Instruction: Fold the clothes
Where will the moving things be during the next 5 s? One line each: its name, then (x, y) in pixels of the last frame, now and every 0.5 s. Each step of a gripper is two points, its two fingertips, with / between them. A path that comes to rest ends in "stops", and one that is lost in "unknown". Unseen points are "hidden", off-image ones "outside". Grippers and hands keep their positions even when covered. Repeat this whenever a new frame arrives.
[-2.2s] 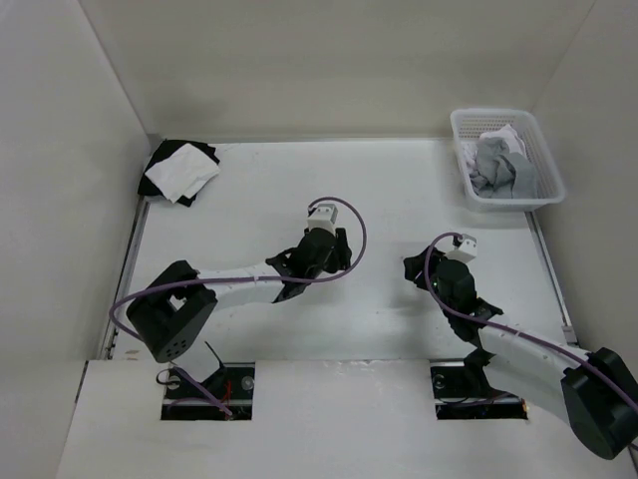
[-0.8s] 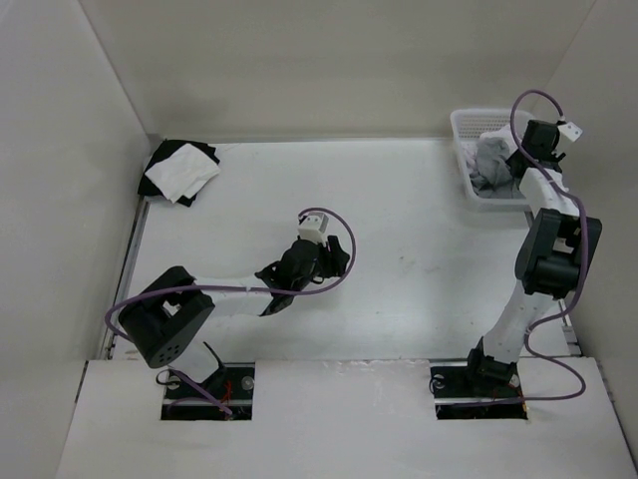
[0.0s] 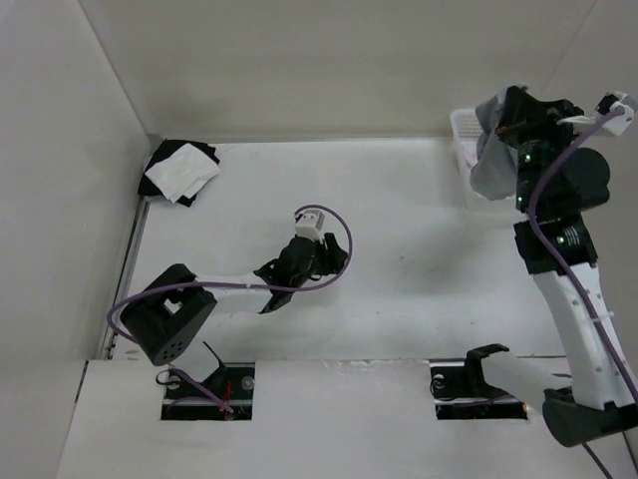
gray tank top: (496, 150) (380, 223) (331, 251) (331, 251) (331, 251) (331, 251) (331, 251) (324, 242) (316, 232) (320, 208) (326, 171)
robot's left gripper: (331, 251)/(346, 253) (275, 233)/(289, 227) (256, 246)/(268, 240) (262, 280)/(278, 274) (268, 286)/(279, 282) (271, 286)/(277, 284) (275, 283)/(278, 282) (279, 224)/(281, 223) (205, 122)/(207, 121) (227, 97)/(229, 95) (197, 23)/(199, 21)
robot's right gripper: (514, 85)/(514, 85) (400, 144)/(400, 144) (388, 191)/(389, 191) (358, 257)/(370, 257) (355, 254)/(367, 253) (353, 253)/(361, 252) (361, 249)/(361, 249) (385, 218)/(385, 218) (443, 191)/(443, 191) (398, 101)/(398, 101) (442, 5)/(442, 5)

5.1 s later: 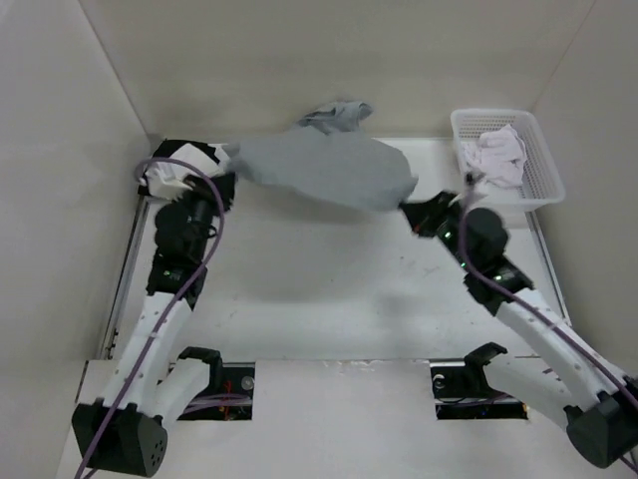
gray tank top: (327, 162) (345, 199) (351, 208) (351, 208) (351, 207) (337, 202) (358, 216) (335, 237) (334, 139) (333, 172) (331, 221)
robot's left gripper: (229, 174)/(232, 172) (232, 265)/(242, 257) (260, 238)/(273, 233) (264, 230)/(274, 227) (270, 230)/(273, 229) (235, 190)/(237, 189) (171, 154)/(172, 153) (221, 93)/(223, 91) (207, 43)/(209, 41) (205, 121)/(208, 119) (223, 237)/(225, 236)
robot's right gripper: (400, 202)/(400, 202) (399, 273)/(399, 273) (400, 274)/(400, 274) (399, 270)/(399, 270) (398, 270)/(398, 270) (420, 232)/(420, 232) (523, 161)/(523, 161) (431, 90)/(431, 90) (433, 20)/(433, 20) (437, 130)/(437, 130) (411, 279)/(411, 279)

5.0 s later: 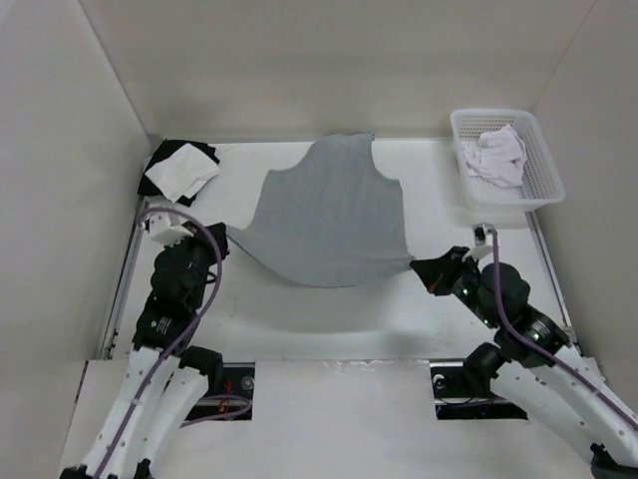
gray tank top: (331, 217) (327, 269) (336, 241) (338, 226) (340, 213) (340, 213) (335, 216) (330, 219) (331, 221) (336, 234) (329, 265)
robot's left gripper: (221, 224)/(223, 223) (233, 265)/(235, 264) (251, 179)/(252, 177) (256, 173)/(265, 165) (247, 255)/(257, 245) (258, 248)/(259, 246) (245, 259)/(247, 257) (247, 260)/(248, 258) (247, 260)/(249, 258) (225, 202)/(227, 201) (199, 195)/(201, 194)
robot's right gripper: (412, 260)/(412, 260) (404, 323)/(404, 323) (423, 205)/(423, 205) (408, 165)/(420, 174) (397, 244)/(399, 245) (408, 258)/(416, 264) (405, 264)/(414, 272) (403, 264)/(407, 268) (405, 263)/(405, 263) (443, 218)/(443, 218) (457, 210)/(457, 210)

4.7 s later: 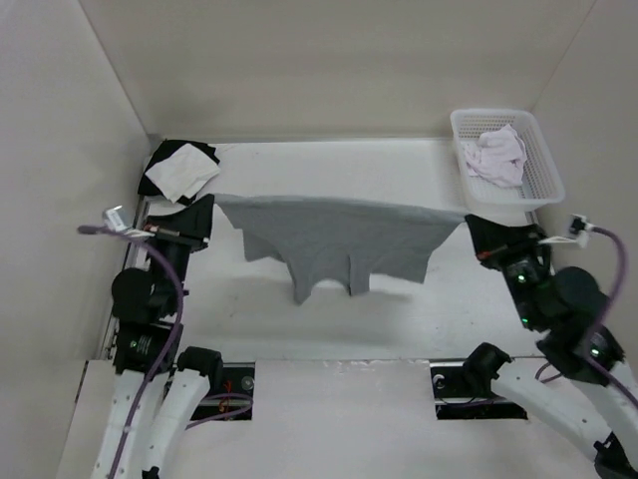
gray tank top: (339, 239) (321, 286) (325, 240) (327, 250) (328, 258) (330, 260) (323, 262) (316, 263) (318, 263) (326, 261) (335, 260)
robot's left gripper: (209, 194)/(211, 193) (214, 197)/(215, 195) (237, 194)/(238, 193) (237, 215)/(238, 213) (236, 249)/(237, 247) (237, 270)/(240, 265) (274, 275)/(279, 271) (240, 269)/(244, 264) (247, 255)/(252, 250) (292, 258)/(297, 255) (287, 241)/(292, 238)
robot's right gripper: (468, 213)/(468, 213) (433, 208)/(433, 208) (399, 177)/(399, 177) (409, 213)/(409, 213) (418, 247)/(418, 247) (419, 260)/(427, 268) (406, 267)/(406, 267) (398, 269)/(407, 275) (381, 263)/(382, 264) (415, 245)/(415, 245) (352, 226)/(352, 226)

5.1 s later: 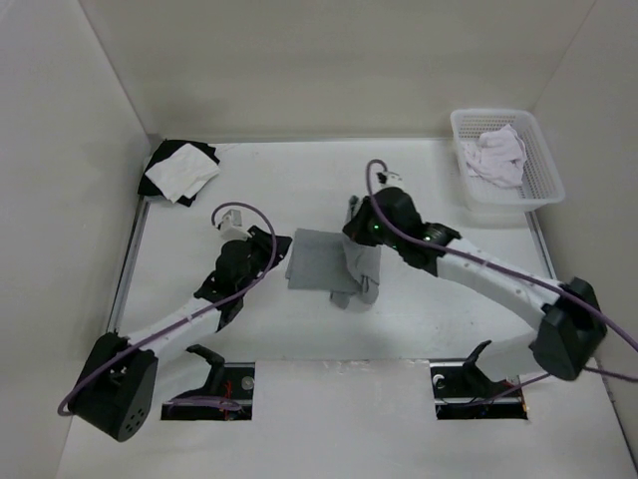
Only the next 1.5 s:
robot's left gripper: (284, 241)/(290, 238) (255, 244)/(260, 239) (292, 257)/(299, 255) (250, 254)/(263, 247)
robot's right gripper: (345, 228)/(345, 228) (294, 256)/(306, 256) (376, 271)/(376, 271) (418, 262)/(428, 268)

